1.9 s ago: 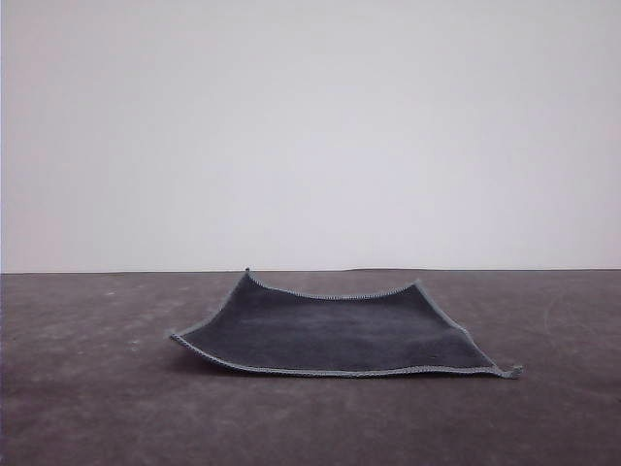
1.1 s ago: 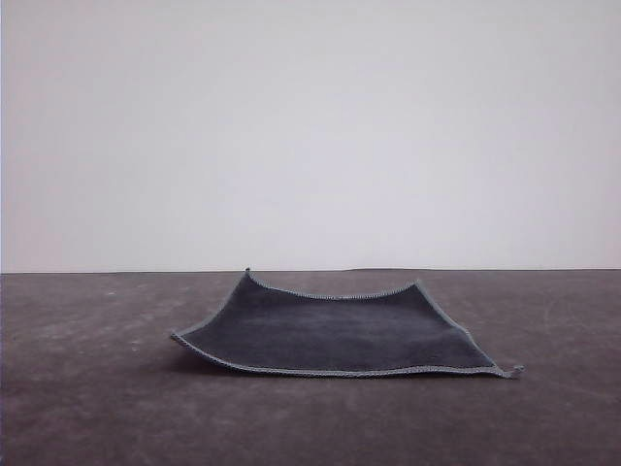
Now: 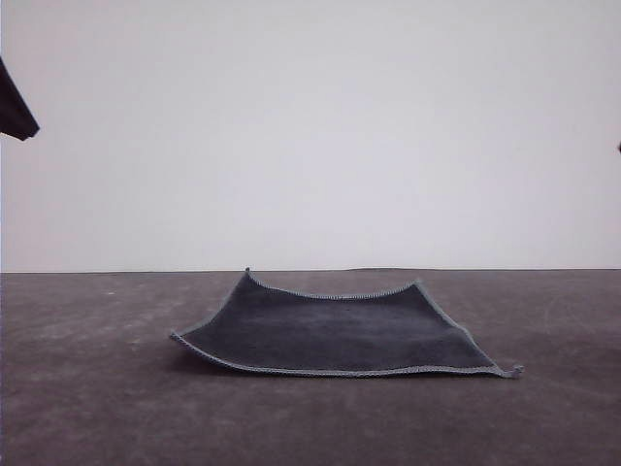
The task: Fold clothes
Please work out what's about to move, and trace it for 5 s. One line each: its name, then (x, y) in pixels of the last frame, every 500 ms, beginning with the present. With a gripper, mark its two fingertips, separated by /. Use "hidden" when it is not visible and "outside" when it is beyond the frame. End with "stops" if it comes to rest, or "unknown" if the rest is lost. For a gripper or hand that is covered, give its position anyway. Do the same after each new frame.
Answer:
gray and purple cloth: (332, 331) (332, 331) (332, 331) (332, 331) (332, 331) (332, 331) (332, 331) (331, 332) (331, 328) (330, 321) (330, 316)
robot's left gripper: (18, 128)/(18, 128) (7, 135)/(61, 108) (25, 156)/(83, 121) (128, 232)/(176, 201) (205, 267)/(242, 242) (237, 303)/(271, 278) (254, 304)/(286, 279) (262, 291)/(276, 281) (267, 284)/(267, 284) (256, 270)/(256, 270) (245, 273)/(245, 272)
robot's right gripper: (619, 155)/outside (576, 136)/(619, 153) (555, 141)/(604, 167) (473, 203)/(514, 227) (420, 257)/(450, 281) (400, 280)/(427, 305) (382, 282)/(403, 304) (394, 298)/(397, 300) (397, 300)/(397, 300) (393, 267)/(393, 267) (396, 266)/(396, 266)

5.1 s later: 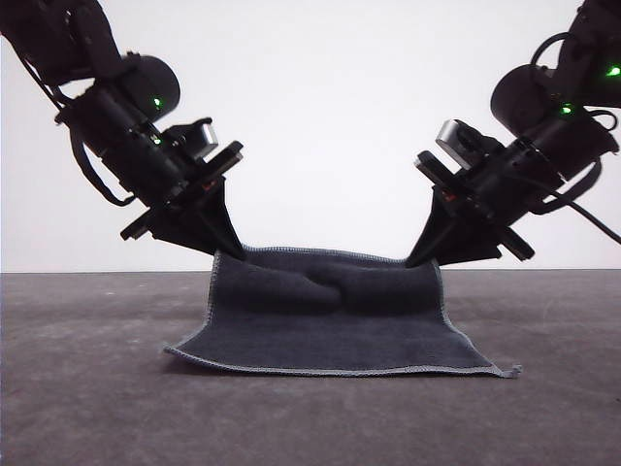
gray and purple cloth: (330, 316) (331, 322) (330, 335) (330, 344) (330, 346) (330, 346) (330, 346) (330, 346) (322, 342) (299, 333) (257, 314)
robot's left gripper: (245, 264)/(245, 264) (231, 283)/(231, 283) (223, 309)/(224, 309) (168, 278)/(207, 255) (64, 41)/(104, 7) outside stops
robot's right gripper: (403, 268)/(403, 268) (424, 282)/(424, 282) (437, 311)/(438, 313) (448, 252)/(466, 268) (496, 115)/(514, 138) (518, 133)/(540, 154) (469, 276)/(507, 304) (437, 330)/(472, 363) (443, 362)/(444, 362) (402, 304)/(402, 304) (247, 237)/(247, 237)

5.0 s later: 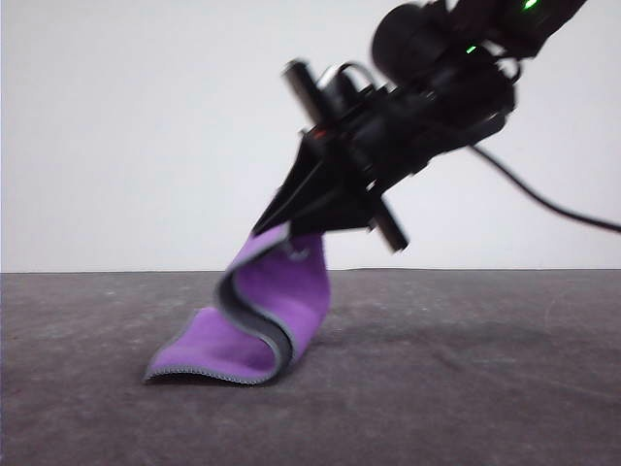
gray and purple cloth: (257, 314) (220, 325) (214, 334) stops
robot's right gripper: (247, 237)/(247, 237) (155, 280)/(192, 318) (284, 175)/(317, 198) (470, 168)/(498, 181) (510, 190)/(511, 190) (501, 174)/(502, 174) (495, 161)/(496, 161) (495, 160)/(495, 161) (494, 159)/(495, 159) (495, 157)/(496, 157) outside

